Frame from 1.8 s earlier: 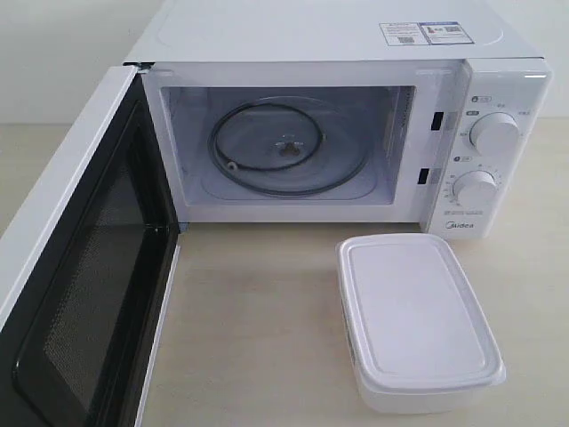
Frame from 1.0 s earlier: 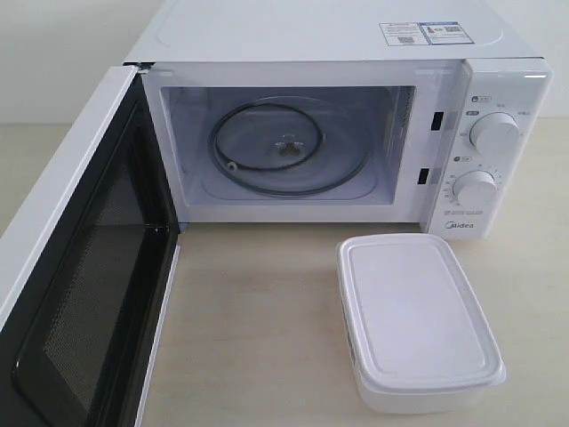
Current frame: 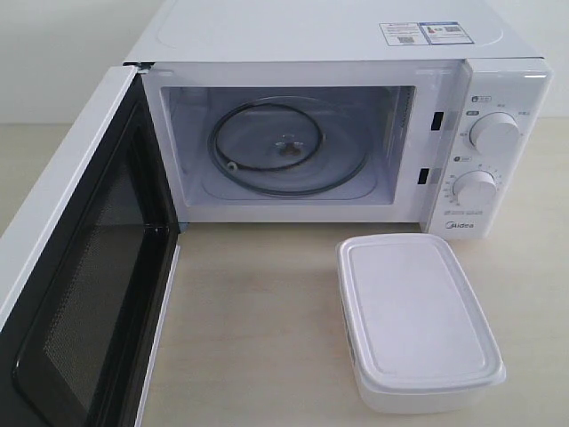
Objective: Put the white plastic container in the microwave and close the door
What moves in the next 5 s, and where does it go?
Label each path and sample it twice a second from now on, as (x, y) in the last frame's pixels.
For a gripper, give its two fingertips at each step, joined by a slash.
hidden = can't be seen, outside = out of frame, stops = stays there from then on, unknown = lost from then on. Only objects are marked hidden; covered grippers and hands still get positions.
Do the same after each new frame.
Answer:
robot's right gripper: outside outside outside outside outside outside outside outside outside outside (508, 286)/(508, 286)

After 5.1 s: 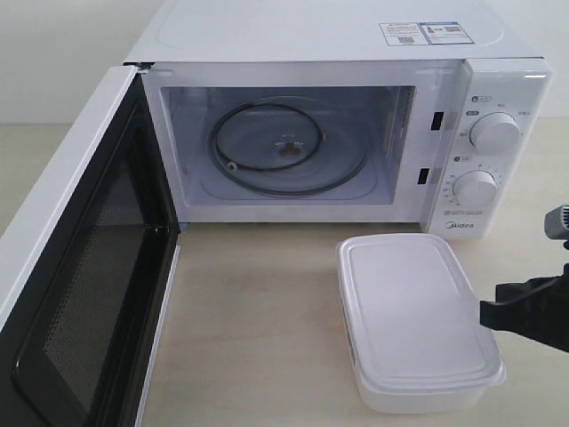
white plastic container: (418, 322) (397, 324) (336, 329) (302, 338) (278, 343) stops
robot's right gripper: (499, 293)/(499, 292) (467, 302)/(467, 302) (400, 298)/(400, 298) (361, 325)/(361, 325) (366, 349)/(366, 349) (380, 332)/(381, 332) (401, 301)/(401, 301) (362, 303)/(362, 303) (366, 317)/(366, 317) (361, 344)/(361, 344) (339, 336)/(358, 346)

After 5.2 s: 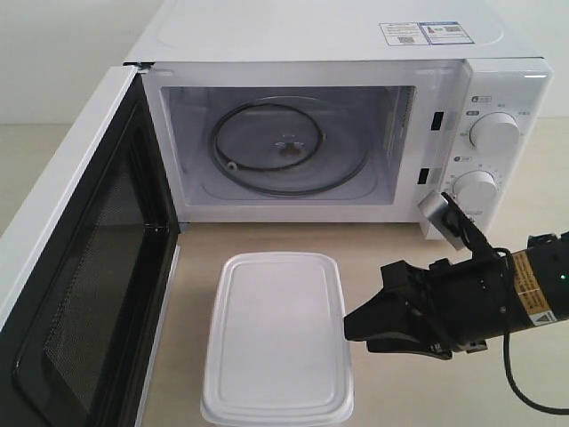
white plastic container: (278, 343) (278, 344) (276, 344) (274, 345) (270, 323) (265, 245) (280, 211) (294, 181) (288, 154) (294, 133) (286, 130)
robot's right gripper: (341, 327)/(363, 340) (340, 315)/(362, 331) (329, 328)/(354, 342) (321, 332)/(337, 344) (329, 320)/(335, 323) (323, 247)/(328, 253) (318, 227)/(322, 234) (318, 190)/(321, 198) (296, 173)/(299, 181) (308, 136)/(310, 144) (297, 135)/(299, 143)

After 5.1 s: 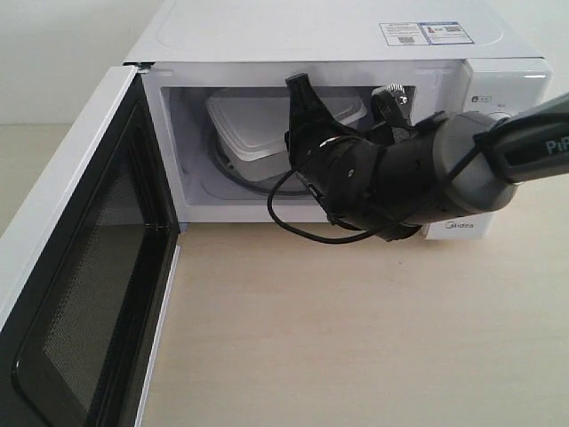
white plastic container: (284, 130) (283, 140) (284, 142) (281, 141) (280, 148) (283, 152) (284, 151) (285, 151) (285, 150) (284, 147) (283, 143)
robot's right gripper: (296, 134)/(299, 142) (296, 144)/(300, 151) (299, 148)/(302, 155) (296, 146)/(300, 154) (292, 142)/(299, 155) (281, 110)/(302, 151) (239, 161)/(277, 189) (242, 209)/(247, 210) (235, 219)/(235, 219) (262, 196)/(262, 196) (261, 160)/(261, 160)

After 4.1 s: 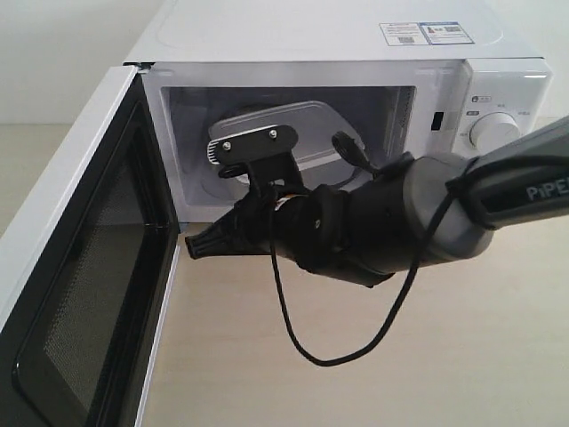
robot's right gripper: (241, 213)/(241, 213) (261, 191)/(261, 191) (259, 166)/(259, 166) (263, 200)/(264, 199) (404, 208)/(404, 208) outside outside outside outside outside outside

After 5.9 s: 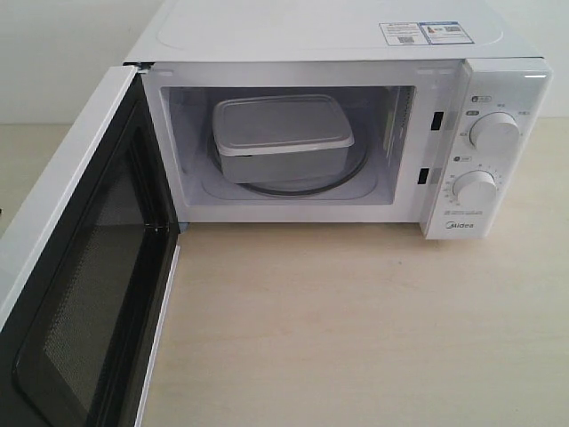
microwave door: (87, 271) (129, 285) (204, 259) (278, 233) (297, 207) (301, 181) (303, 166) (303, 166) (303, 164) stops
robot's left gripper: outside (82, 239)/(85, 240) (188, 228)/(191, 229) (265, 181)/(268, 182) (284, 157)/(287, 157) (284, 134)/(288, 135) (283, 127)/(287, 128) (283, 136)/(287, 137) (281, 127)/(284, 127) (283, 140)/(286, 141) (281, 139)/(284, 140)
robot's right gripper: outside outside outside outside outside (501, 158)/(501, 158) (426, 223)/(426, 223) (450, 165)/(450, 165) (409, 155)/(409, 155) (397, 135)/(397, 135) (396, 115)/(396, 115)

